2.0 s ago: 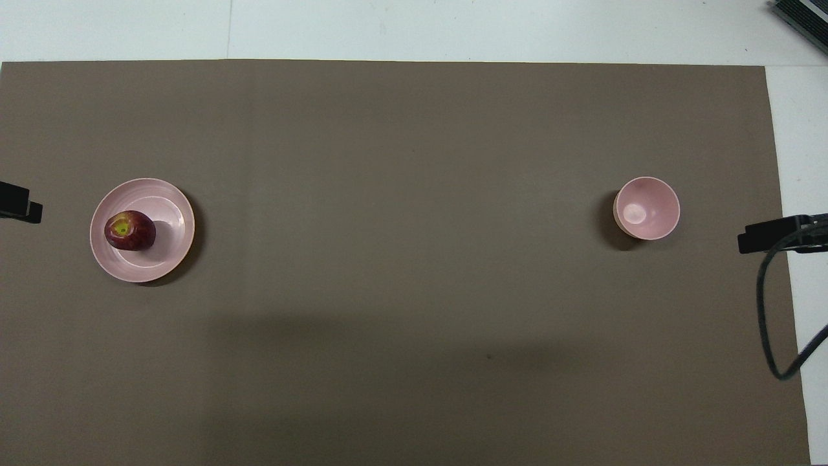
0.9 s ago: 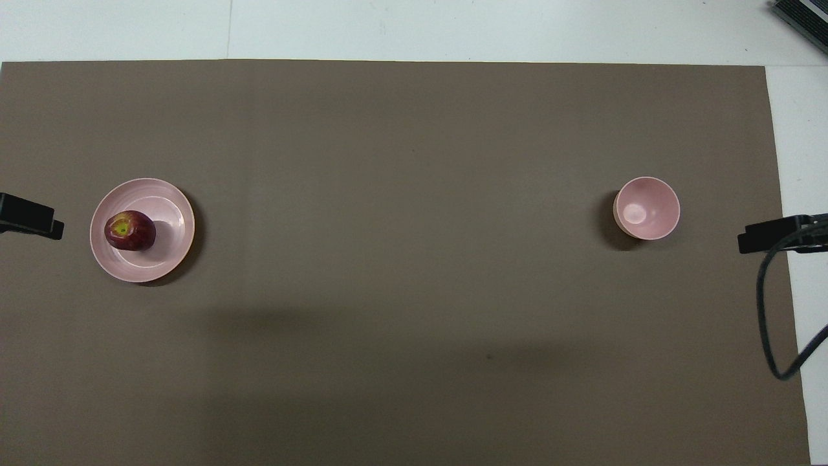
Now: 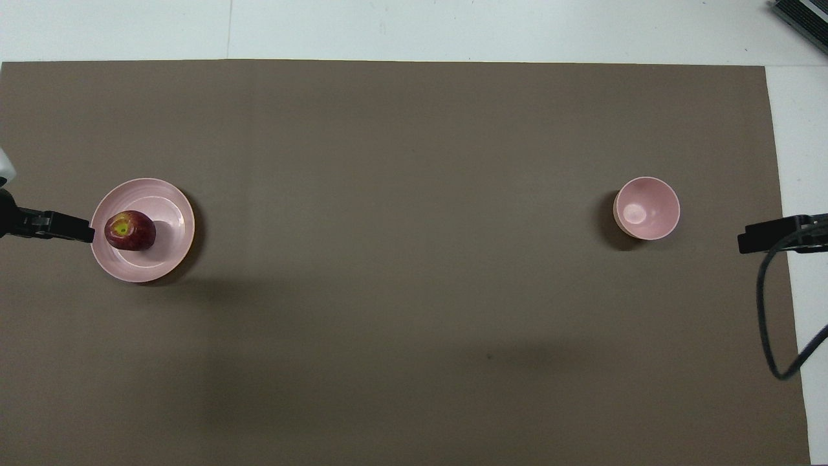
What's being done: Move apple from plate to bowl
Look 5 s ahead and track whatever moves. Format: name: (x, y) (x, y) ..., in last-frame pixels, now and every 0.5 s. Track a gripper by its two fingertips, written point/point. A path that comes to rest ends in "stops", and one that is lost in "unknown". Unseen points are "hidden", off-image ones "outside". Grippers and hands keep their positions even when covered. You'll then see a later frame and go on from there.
dark red apple: (131, 230) (131, 230) (131, 230) (131, 230) (131, 230) (131, 230) (131, 230) (131, 229) (135, 221) (165, 209) (229, 198)
robot's left gripper: (86, 235)/(28, 230) (117, 228)/(65, 224) (139, 224)/(90, 220) (150, 228)/(103, 224) (158, 234)/(112, 230) (159, 234)/(113, 230) (158, 233)/(112, 230) (155, 232)/(119, 229) (160, 218)/(122, 216) (190, 207)/(152, 216) (250, 180)/(219, 201)
robot's right gripper: (824, 242)/(746, 244) (824, 242)/(746, 244) (824, 242)/(746, 244) (824, 242)/(746, 244) (824, 242)/(746, 244) (824, 242)/(746, 244) (824, 242)/(746, 244) (824, 242)/(746, 244) (804, 245)/(729, 248) (797, 251)/(724, 253) (770, 262)/(703, 263)

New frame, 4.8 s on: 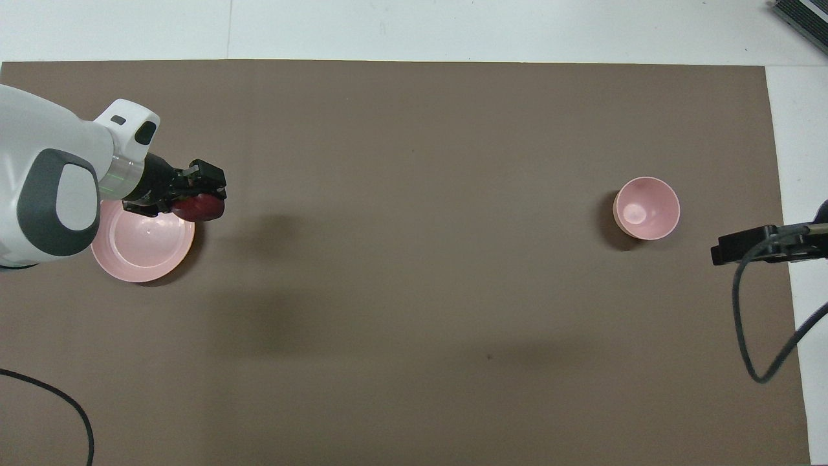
dark red apple: (198, 201) (265, 196) (334, 201) (412, 220) (486, 236) (540, 255) (563, 259) (572, 264) (573, 265) (582, 265) (662, 276)
robot's left gripper: (222, 194)/(188, 209) (282, 176)/(258, 208) (351, 182)/(335, 226) (438, 199)/(422, 251) (515, 206)/(503, 267) (561, 231)/(555, 292) (582, 233)/(582, 295) (587, 237)/(589, 298) (588, 239)/(590, 300) (570, 212)/(577, 291) (501, 185)/(504, 255)
robot's right gripper: (790, 254)/(719, 256) (745, 278)/(684, 279) (688, 291)/(641, 289) (635, 287)/(607, 263) (587, 268)/(574, 230) (582, 269)/(574, 224) (566, 277)/(554, 234) (560, 281)/(546, 239) (556, 282)/(543, 245) (565, 282)/(550, 248) (645, 290)/(629, 268)

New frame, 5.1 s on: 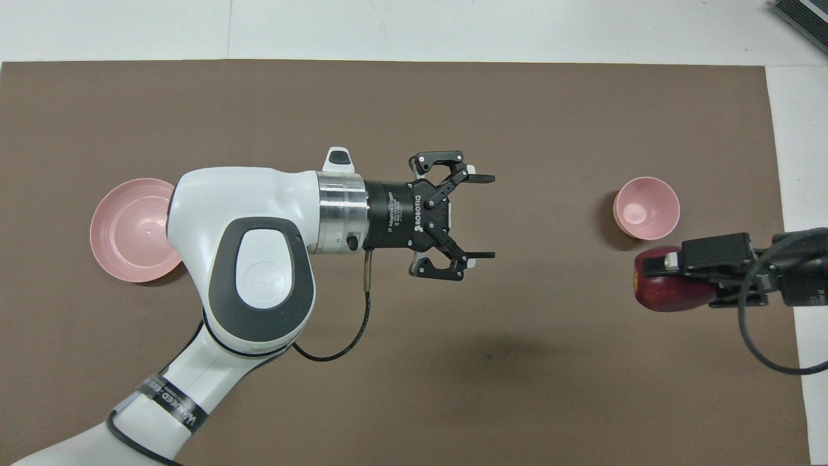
dark red apple: (674, 278) (705, 262) (681, 213) (666, 205) (657, 206) (650, 208) (645, 210) stops
robot's left gripper: (491, 182)/(493, 251) (428, 166)/(418, 227) (333, 171)/(309, 220) (286, 182)/(253, 223) (233, 158)/(205, 203) (179, 128)/(150, 179) (124, 126)/(81, 167) (76, 143)/(17, 168) (33, 196)/outside (40, 215)/outside (39, 221)/outside
robot's right gripper: (656, 290)/(640, 269) (711, 269)/(673, 258) (697, 212)/(654, 217) (686, 201)/(647, 209) (678, 195)/(640, 204) (671, 202)/(634, 210) (664, 209)/(627, 216) (663, 211)/(627, 218) (669, 209)/(624, 217) (683, 197)/(635, 205) (728, 191)/(670, 191)

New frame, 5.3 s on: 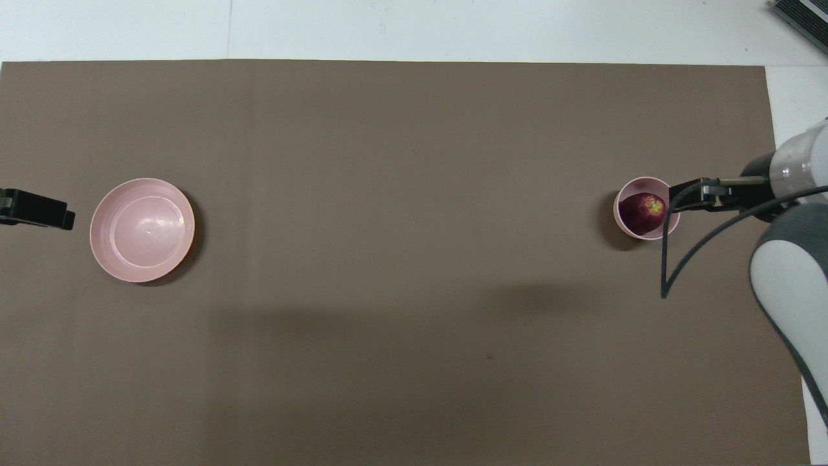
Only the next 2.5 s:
robot's right gripper: (739, 207)/(674, 204) outside/(761, 242) outside/(767, 251) outside/(762, 258) stops

